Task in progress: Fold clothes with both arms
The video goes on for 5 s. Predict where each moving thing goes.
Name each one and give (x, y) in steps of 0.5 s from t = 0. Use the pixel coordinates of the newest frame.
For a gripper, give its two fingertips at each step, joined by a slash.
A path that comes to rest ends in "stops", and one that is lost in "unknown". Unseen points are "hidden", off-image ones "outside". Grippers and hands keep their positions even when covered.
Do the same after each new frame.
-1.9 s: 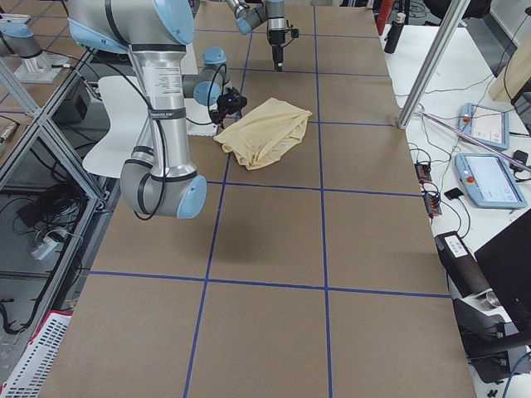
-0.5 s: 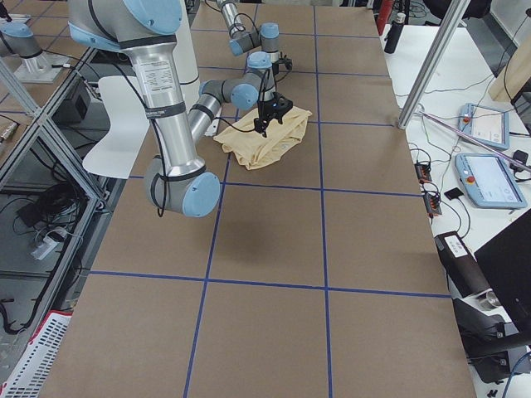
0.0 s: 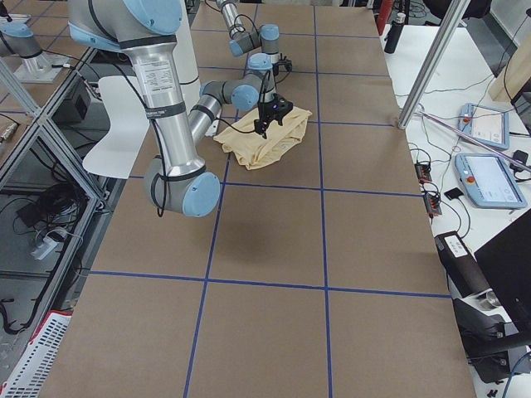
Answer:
pale yellow garment: (265, 133) (271, 128) (276, 123) (283, 121) (290, 118) stops
robot's left gripper: (271, 100)/(272, 102) (278, 97)/(278, 97) (310, 89)/(310, 89) (334, 92)/(334, 92) (330, 83)/(331, 86) (319, 69)/(321, 72) stops
robot's right gripper: (280, 126)/(266, 138) (280, 127)/(266, 139) (280, 127)/(265, 139) (284, 120)/(270, 132) (281, 112)/(270, 125) (262, 110)/(261, 122) (253, 119)/(254, 125) (257, 121)/(258, 126) stops

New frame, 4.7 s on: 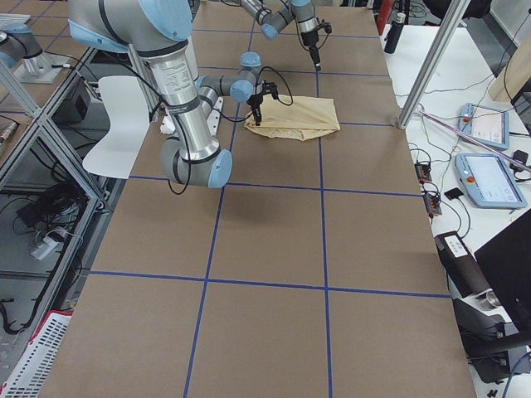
robot's right gripper: (256, 120)/(258, 126) (257, 124)/(257, 126) (257, 125)/(257, 125) (250, 123)/(250, 123) (257, 122)/(256, 125) (256, 120)/(250, 130) (253, 121)/(247, 129) (253, 123)/(248, 128) stops

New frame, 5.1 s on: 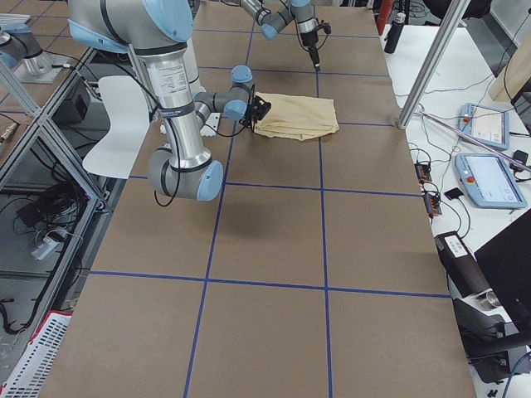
robot's left gripper: (317, 69)/(318, 72) (317, 69)/(318, 72) (317, 69)/(318, 72) (317, 69)/(318, 72) (317, 69)/(318, 72) (311, 71)/(314, 73) (276, 77)/(282, 78) (252, 90)/(257, 91) (248, 97)/(253, 99) (247, 100)/(250, 102) (248, 101)/(248, 101)
robot's right gripper: (255, 124)/(251, 128) (255, 123)/(249, 130) (254, 124)/(249, 131) (253, 125)/(250, 130) (253, 127)/(252, 127) (251, 129)/(251, 130) (245, 131)/(245, 131) stops

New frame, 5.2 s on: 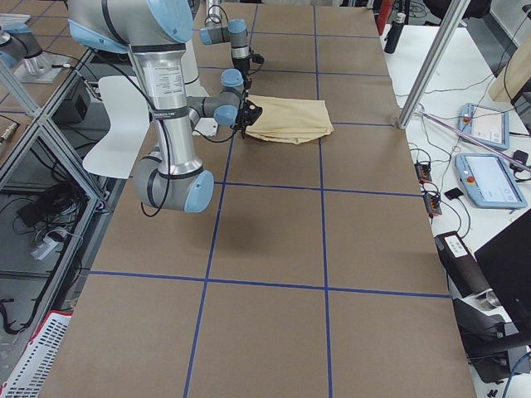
pale yellow garment: (287, 119) (291, 118) (294, 118) (299, 117) stops
robot's left gripper: (246, 98)/(246, 98) (244, 83)/(245, 83) (284, 75)/(284, 75) (306, 82)/(307, 82) (321, 87)/(322, 88) (326, 75)/(334, 77) (322, 52)/(323, 56) (326, 15)/(320, 23) outside outside outside
robot's right gripper: (244, 130)/(244, 130) (244, 115)/(243, 115) (281, 108)/(280, 108) (307, 115)/(307, 115) (328, 122)/(322, 125) (351, 123)/(337, 134) (351, 156)/(342, 173) (343, 207)/(342, 231) (336, 244)/(341, 272) (332, 237)/(336, 265) (311, 224)/(311, 251)

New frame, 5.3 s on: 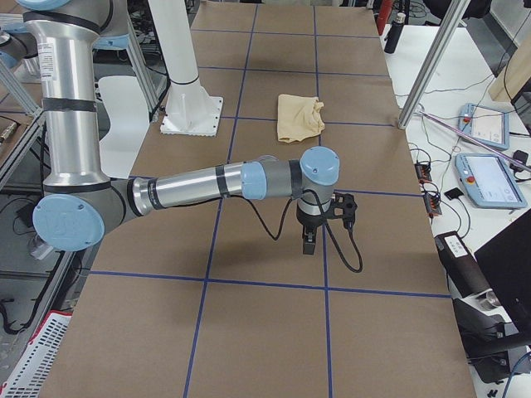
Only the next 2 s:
robot's right gripper: (308, 224)/(307, 251) (308, 221)/(308, 248) (314, 213)/(316, 240) (309, 206)/(312, 234) (308, 204)/(311, 231)

